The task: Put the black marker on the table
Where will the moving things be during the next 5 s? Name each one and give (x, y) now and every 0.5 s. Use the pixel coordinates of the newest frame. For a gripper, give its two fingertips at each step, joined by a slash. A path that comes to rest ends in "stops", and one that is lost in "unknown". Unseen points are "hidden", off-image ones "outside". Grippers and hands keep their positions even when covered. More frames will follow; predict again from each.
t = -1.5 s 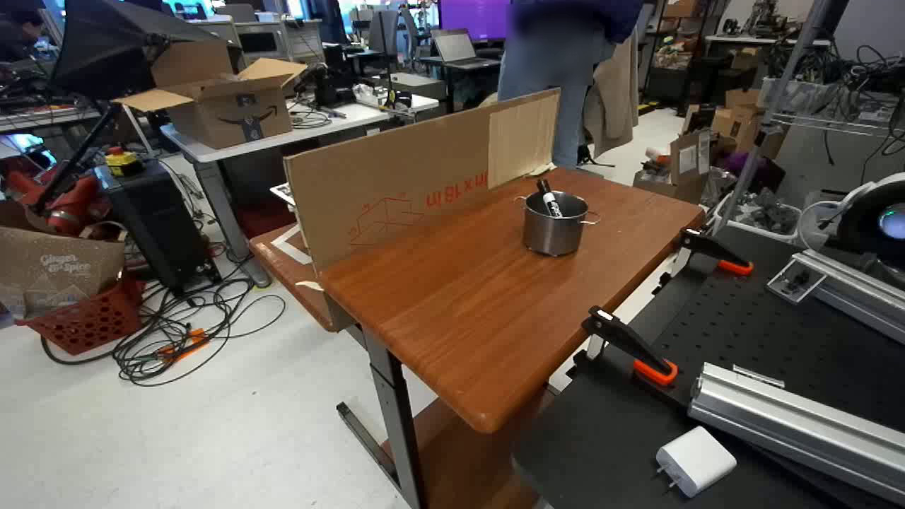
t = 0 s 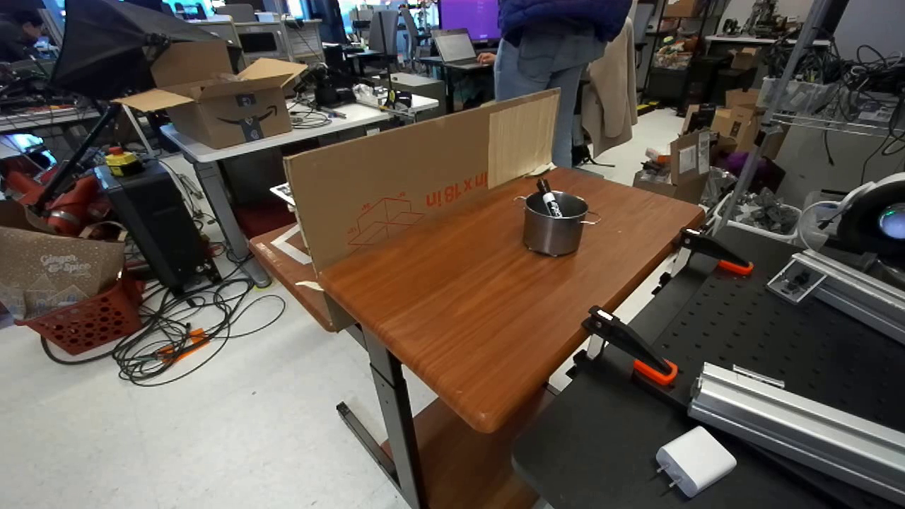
gripper: outside outside outside outside outside (612, 71)/(554, 72) (599, 125)/(546, 131) (588, 159)/(537, 168) (575, 177)/(531, 189) (558, 184)/(540, 189) (550, 175)/(540, 177)

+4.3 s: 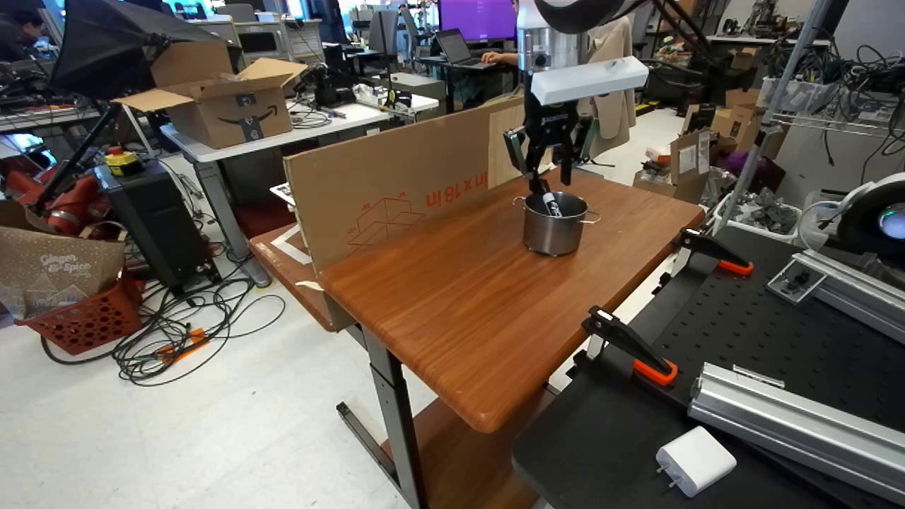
black and white marker: (554, 213) (555, 205) (546, 178) (522, 159) (505, 191) (499, 235) (493, 253) stops
gripper: (565, 183)/(535, 191) (553, 183)/(543, 186) (544, 152)/(534, 154) (513, 112)/(502, 113) (499, 160)/(487, 163) (488, 205)/(478, 208) (479, 232)/(469, 236) (476, 237)/(466, 241) (479, 234)/(455, 242) (487, 219)/(437, 235) (502, 195)/(448, 210)

